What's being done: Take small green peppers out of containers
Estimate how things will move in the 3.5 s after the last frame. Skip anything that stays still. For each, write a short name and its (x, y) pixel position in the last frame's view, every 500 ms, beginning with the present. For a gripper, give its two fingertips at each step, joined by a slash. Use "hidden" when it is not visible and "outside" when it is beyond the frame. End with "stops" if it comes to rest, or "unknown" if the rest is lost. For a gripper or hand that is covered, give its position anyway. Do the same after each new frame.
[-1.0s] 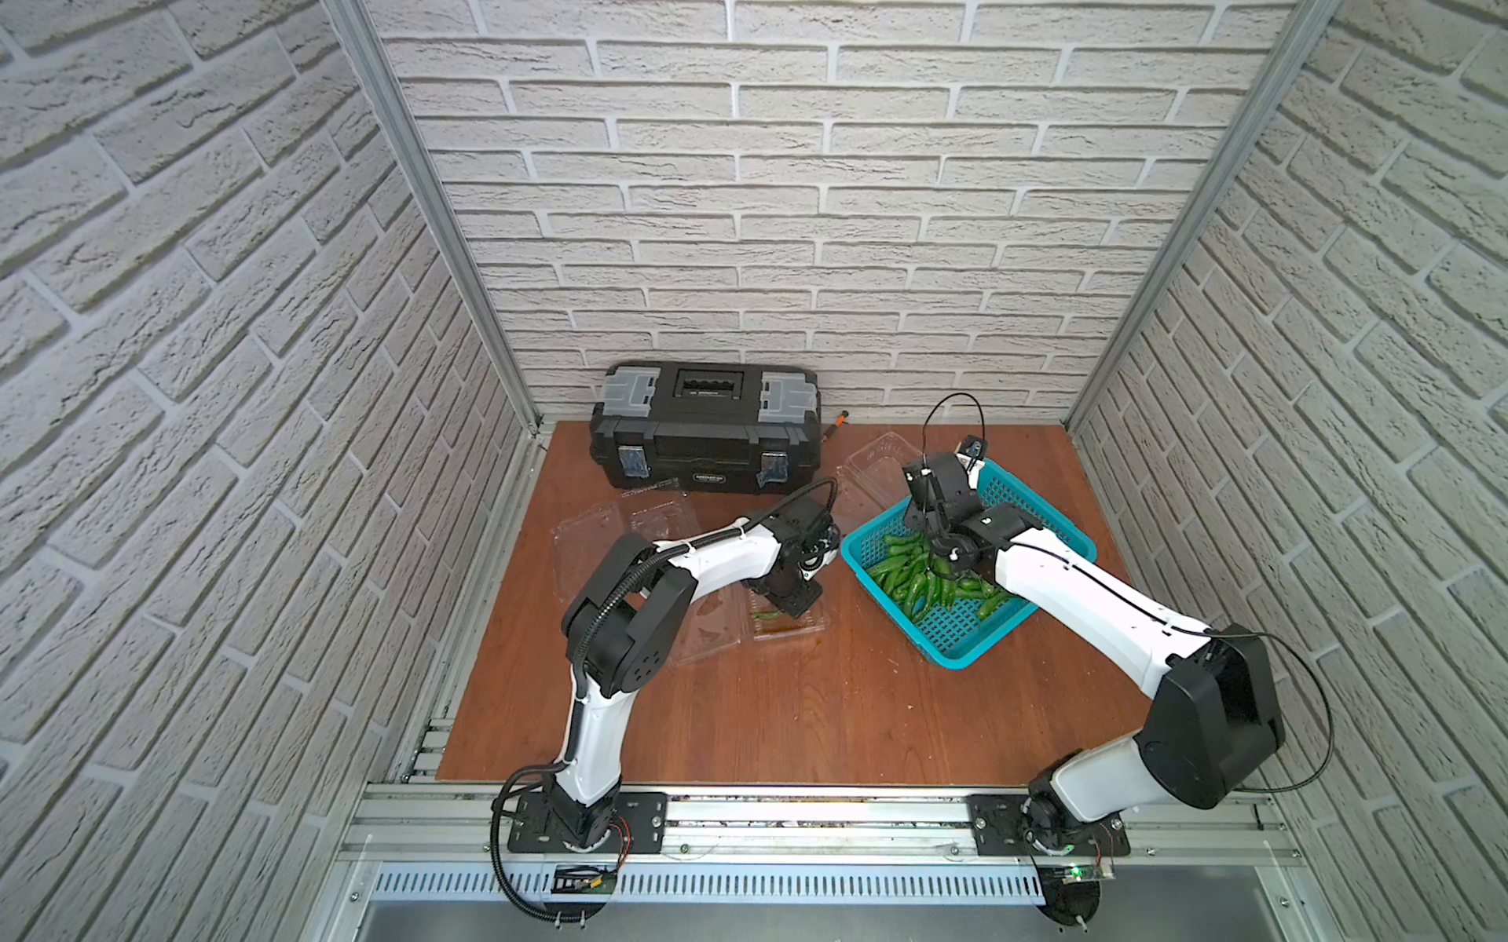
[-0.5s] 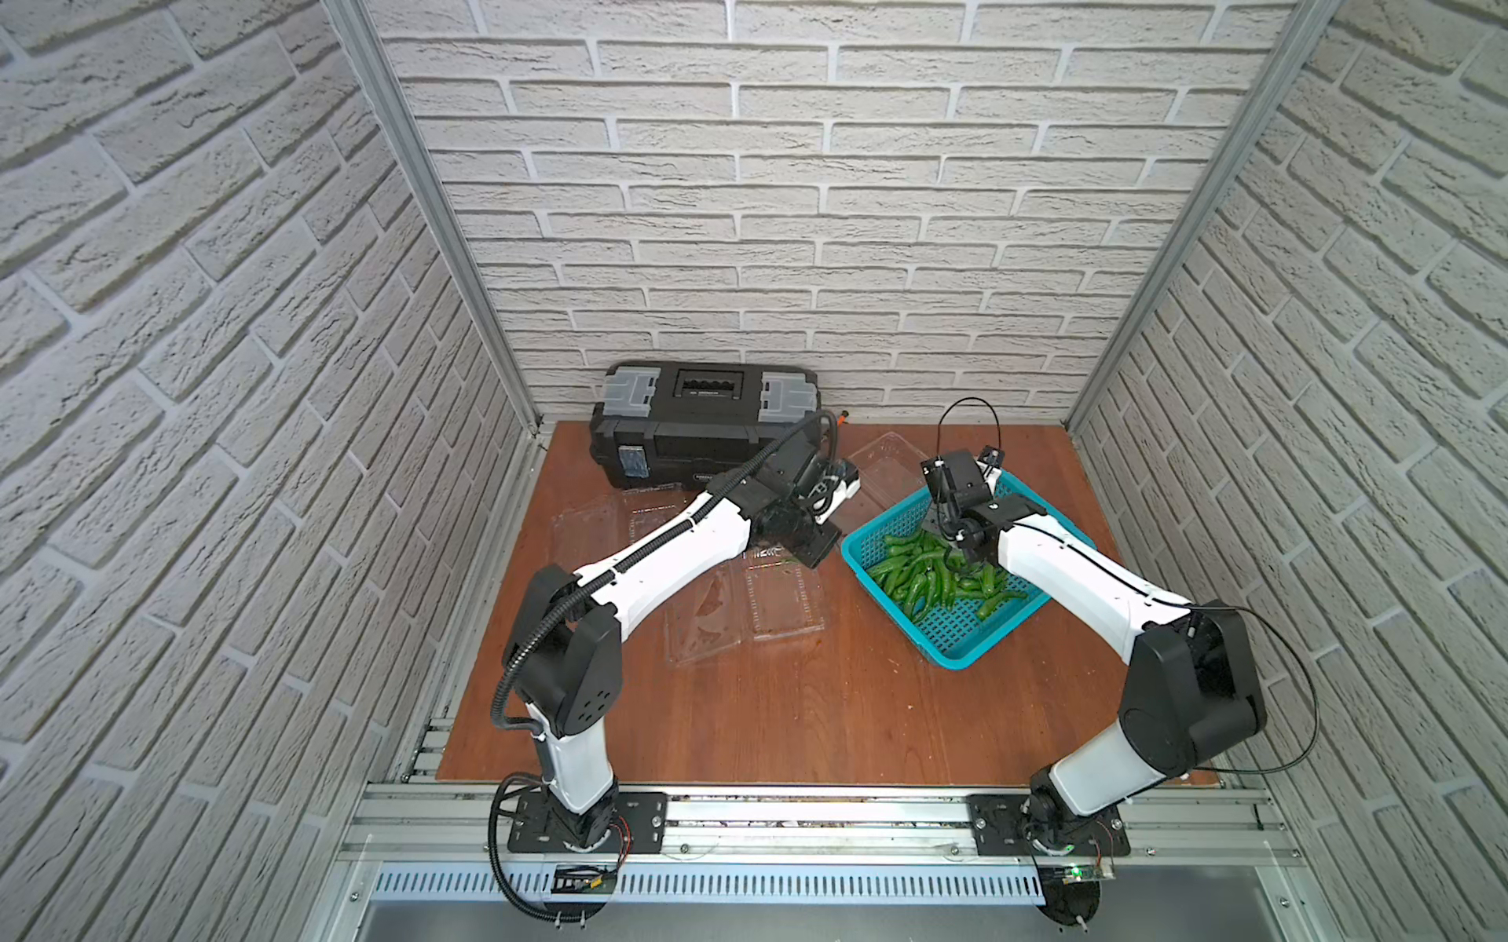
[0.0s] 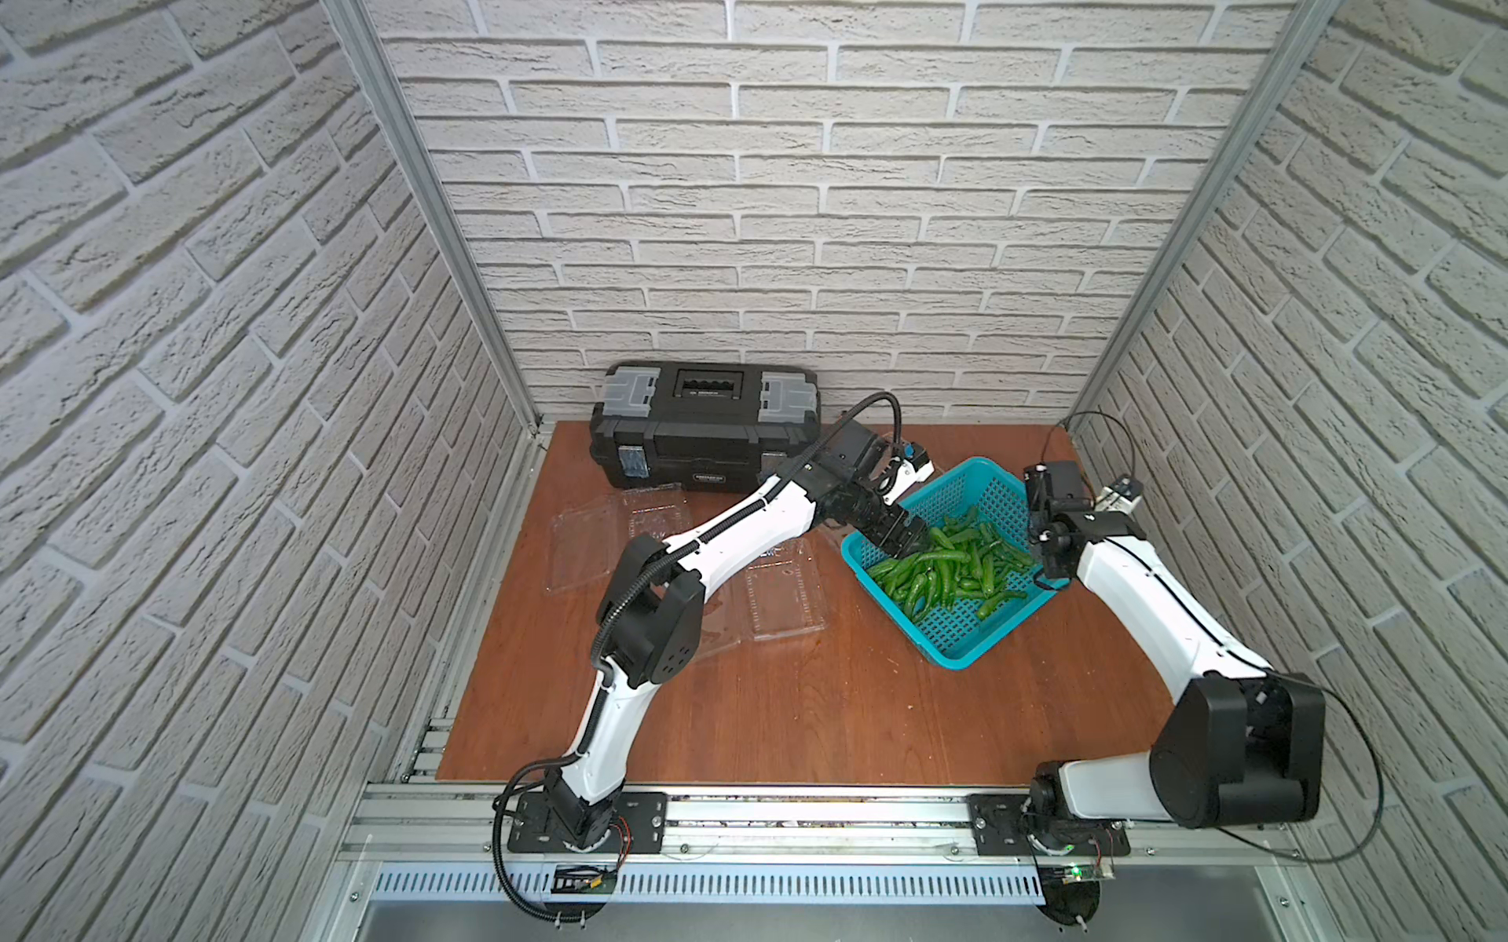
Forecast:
small green pepper: (912, 560) (912, 560) (894, 541) (874, 518) stops
teal basket of green peppers: (966, 560) (966, 560) (945, 540) (923, 515) stops
clear plastic clamshell container: (622, 535) (622, 535) (622, 535) (622, 534) (627, 530) (634, 525) (645, 523) (657, 523)
clear plastic clamshell container: (865, 483) (865, 483) (856, 470) (838, 459) stops
left gripper: (895, 553)/(914, 546) (726, 516)/(745, 509) (658, 526)/(677, 519) (607, 532)/(626, 525) (599, 563)/(623, 558) (612, 561)/(632, 558) stops
right gripper: (1039, 577)/(1053, 582) (1051, 619)/(1067, 626) (1019, 600)/(1031, 593) (980, 591)/(991, 572) (973, 584)/(985, 565) (971, 587)/(983, 569) stops

